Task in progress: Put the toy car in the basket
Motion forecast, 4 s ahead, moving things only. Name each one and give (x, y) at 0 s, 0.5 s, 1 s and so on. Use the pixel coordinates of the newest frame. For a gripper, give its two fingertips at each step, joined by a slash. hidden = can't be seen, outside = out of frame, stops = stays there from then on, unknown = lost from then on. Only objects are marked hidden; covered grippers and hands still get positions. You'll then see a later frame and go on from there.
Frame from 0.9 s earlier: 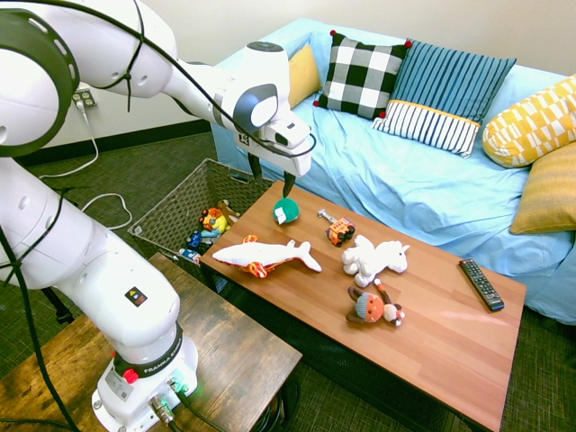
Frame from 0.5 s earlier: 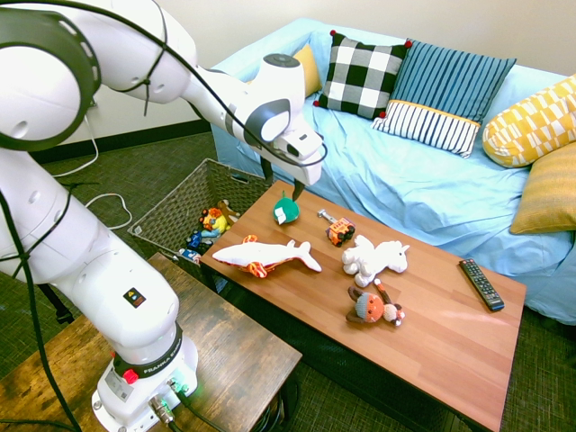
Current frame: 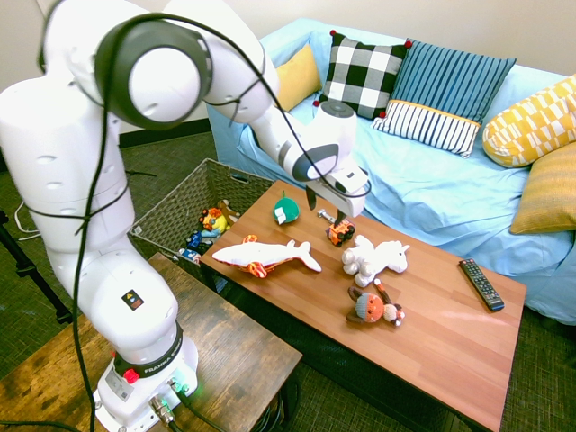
orange toy truck: (337, 229) (337, 229) (336, 229) (335, 228) (335, 228) (266, 194) (214, 183) (215, 217) (221, 233)
gripper: (337, 224)/(316, 208) (357, 227)/(339, 212) (348, 228)/(330, 215) (349, 231)/(332, 218) (349, 229)/(336, 220) (331, 184)/(318, 175) (220, 174)/(207, 172) (224, 191)/(211, 190) (257, 167)/(239, 163)

